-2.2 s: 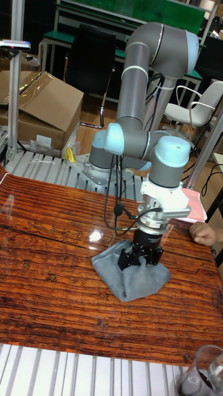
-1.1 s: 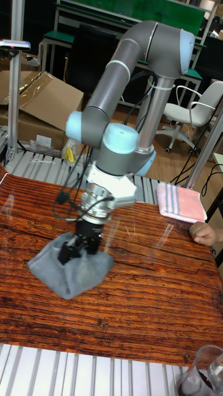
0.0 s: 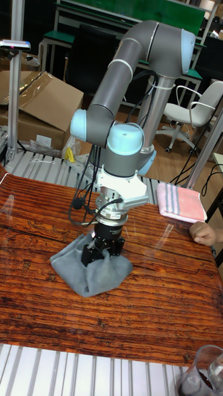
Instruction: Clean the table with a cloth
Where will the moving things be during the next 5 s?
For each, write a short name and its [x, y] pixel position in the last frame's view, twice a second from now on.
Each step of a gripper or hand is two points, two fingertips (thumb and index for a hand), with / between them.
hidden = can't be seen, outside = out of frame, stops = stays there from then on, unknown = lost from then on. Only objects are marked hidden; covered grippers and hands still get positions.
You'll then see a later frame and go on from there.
gray cloth: [91, 266] [89, 265] [87, 263] [62, 259] [46, 260] [34, 262] [22, 264] [33, 268] [48, 273] [62, 277] [69, 278]
black robot gripper: [98, 265]/[103, 264] [95, 264]/[100, 263] [92, 262]/[97, 262] [67, 257]/[73, 257] [51, 257]/[57, 257] [39, 260]/[44, 259] [27, 262]/[32, 262] [39, 267]/[45, 266] [55, 272]/[60, 272] [71, 278]/[76, 278] [78, 279]/[83, 279]

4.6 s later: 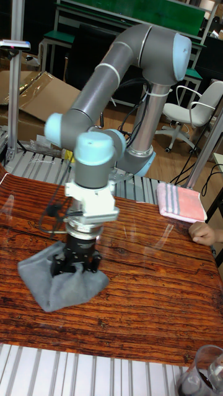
gray cloth: [62, 277] [71, 278] [80, 278] [92, 277] [105, 276] [111, 273] [116, 267] [120, 262] [119, 255] [116, 249] [114, 242]
wood-grain table mat: [99, 270] [99, 270] [100, 270] [101, 270] [102, 270] [102, 270] [103, 270] stops
black robot gripper: [71, 278]/[76, 278] [80, 279]/[85, 279] [88, 279]/[94, 279] [101, 279]/[106, 279] [114, 279]/[119, 280] [120, 276]/[125, 276] [123, 267]/[128, 268] [126, 258]/[131, 259] [123, 248]/[128, 249] [116, 237]/[122, 238] [112, 226]/[118, 227]
human hand: [193, 240]/[197, 236] [193, 240]/[197, 236] [197, 243]/[199, 239] [206, 250]/[203, 248] [215, 258]/[208, 257] [215, 261]/[207, 259] [206, 260]/[202, 258] [197, 260]/[196, 256] [194, 259]/[195, 255] [194, 259]/[196, 254] [194, 258]/[197, 254]

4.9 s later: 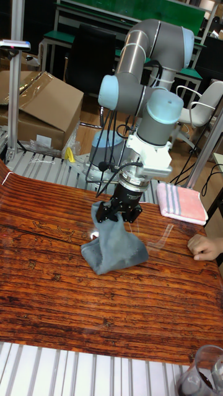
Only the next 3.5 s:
gray cloth: [113, 244] [116, 238] [120, 229] [121, 209] [119, 207] stops
black robot gripper: [111, 227]/[116, 228] [118, 220]/[123, 221] [124, 209]/[129, 210] [126, 183]/[131, 184] [124, 178]/[129, 179] stops

